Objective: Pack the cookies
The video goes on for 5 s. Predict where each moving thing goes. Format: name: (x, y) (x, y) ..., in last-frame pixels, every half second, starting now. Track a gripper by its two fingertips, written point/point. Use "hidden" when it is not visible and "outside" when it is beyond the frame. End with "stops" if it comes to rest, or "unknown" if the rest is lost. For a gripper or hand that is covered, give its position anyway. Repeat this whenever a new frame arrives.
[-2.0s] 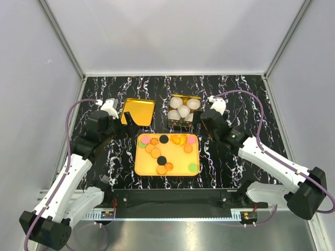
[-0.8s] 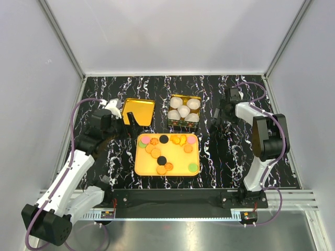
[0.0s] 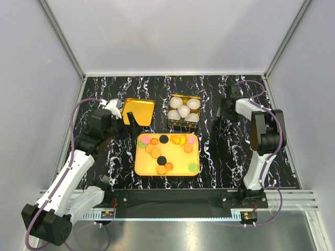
metal tongs: (223, 121) (228, 107) (210, 113) (188, 133) (175, 149) (171, 152) (167, 156) (169, 150) (181, 118) (183, 102) (182, 105)
round orange cookie: (156, 153) (156, 153) (156, 153) (156, 153) (156, 153) (156, 153) (155, 153) (158, 146) (169, 110) (177, 94) (177, 99)
robot's right gripper: (220, 118)/(232, 121) (221, 108)/(231, 111) (208, 111)/(216, 112) (187, 136)/(194, 134) (173, 153)/(181, 148) (166, 157)/(174, 152) (165, 160)/(172, 155) (168, 155)/(173, 152) (181, 119)/(186, 117) (182, 103)/(188, 102) (182, 106)/(187, 105)

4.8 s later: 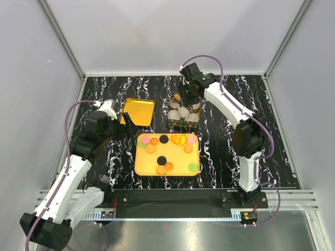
metal tongs: (182, 104) (182, 106) (183, 105) (178, 117) (173, 138) (173, 154) (172, 162) (173, 160) (174, 159) (179, 147) (191, 122)
round black cookie: (162, 161) (162, 161) (162, 161) (162, 161) (162, 161) (162, 161) (162, 160) (163, 158) (165, 156) (171, 143) (183, 116)
robot's right gripper: (182, 106)/(188, 105) (182, 107)/(188, 107) (181, 109)/(189, 107) (181, 111)/(189, 109) (170, 144)/(178, 141) (171, 158)/(179, 153) (172, 165)/(180, 159) (172, 167)/(179, 162) (175, 165)/(181, 161) (177, 152)/(183, 149) (190, 123)/(197, 121)

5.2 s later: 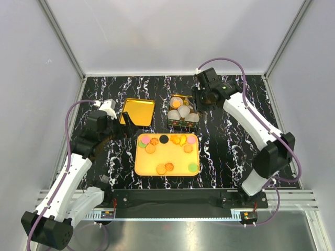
metal tongs: (197, 109) (197, 107) (195, 108) (194, 108) (190, 118) (183, 141) (185, 145) (185, 145) (185, 143) (187, 127) (187, 115)
orange fish-shaped cookie: (175, 139) (175, 139) (175, 139) (175, 139) (175, 139) (175, 139) (175, 139) (175, 139) (175, 137) (177, 119) (180, 107)
robot's right gripper: (195, 111)/(202, 110) (196, 108)/(203, 108) (196, 109)/(203, 108) (195, 110)/(204, 109) (181, 124)/(189, 121) (183, 144)/(191, 140) (184, 148)/(191, 144) (183, 149)/(189, 145) (184, 147)/(189, 144) (186, 131)/(191, 129) (188, 118)/(193, 116)

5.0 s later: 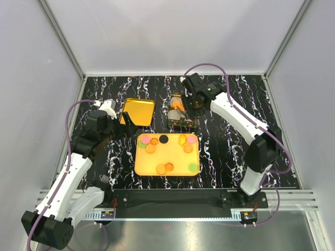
metal tongs: (187, 114) (189, 113) (189, 114) (191, 117) (195, 130) (199, 150) (197, 155) (195, 155) (193, 148) (188, 133) (182, 120)
round orange cookie: (188, 149) (188, 149) (188, 149) (188, 149) (188, 149) (188, 149) (188, 148) (187, 147) (185, 141) (180, 127) (175, 113)
robot's right gripper: (188, 118)/(193, 116) (190, 115)/(195, 114) (189, 116)/(196, 115) (189, 116)/(196, 115) (189, 139)/(196, 137) (197, 153)/(205, 150) (195, 157)/(203, 155) (193, 158)/(202, 155) (195, 158)/(201, 156) (188, 137)/(194, 135) (181, 122)/(187, 121)

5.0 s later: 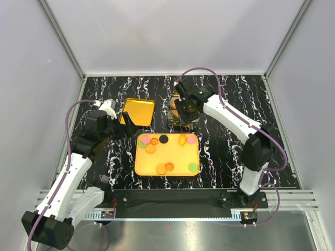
metal tongs: (182, 120) (181, 119) (181, 120) (181, 121) (176, 138) (174, 143) (174, 143) (180, 137) (193, 122) (199, 119) (198, 123)
round black cookie: (164, 139) (164, 139) (164, 139) (164, 139) (164, 139) (164, 139) (165, 138) (171, 132) (184, 115) (192, 112) (192, 117)
robot's right gripper: (182, 123)/(187, 121) (180, 122)/(187, 120) (180, 121)/(187, 119) (181, 124)/(188, 121) (175, 145)/(182, 142) (173, 146)/(180, 143) (173, 147)/(179, 144) (177, 143)/(182, 140) (196, 121)/(202, 120) (199, 122)/(205, 121) (199, 125)/(205, 124)

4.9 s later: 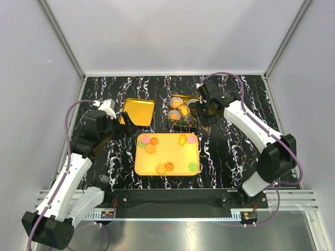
metal tongs: (198, 122) (198, 123) (197, 123) (198, 122) (214, 109) (225, 113) (225, 120) stops
robot's left gripper: (121, 130)/(137, 127) (121, 130)/(137, 127) (121, 130)/(137, 127) (121, 130)/(137, 127) (122, 130)/(138, 128) (124, 132)/(140, 129) (124, 132)/(140, 129) (124, 132)/(140, 129) (124, 133)/(140, 130) (117, 107)/(134, 102) (110, 117)/(122, 113)
robot's right gripper: (199, 125)/(205, 124) (199, 125)/(205, 124) (198, 125)/(205, 124) (198, 125)/(206, 124) (209, 110)/(216, 110) (224, 109)/(230, 112) (222, 116)/(232, 119) (220, 122)/(233, 127) (218, 113)/(231, 118) (202, 109)/(215, 112) (196, 109)/(209, 112)

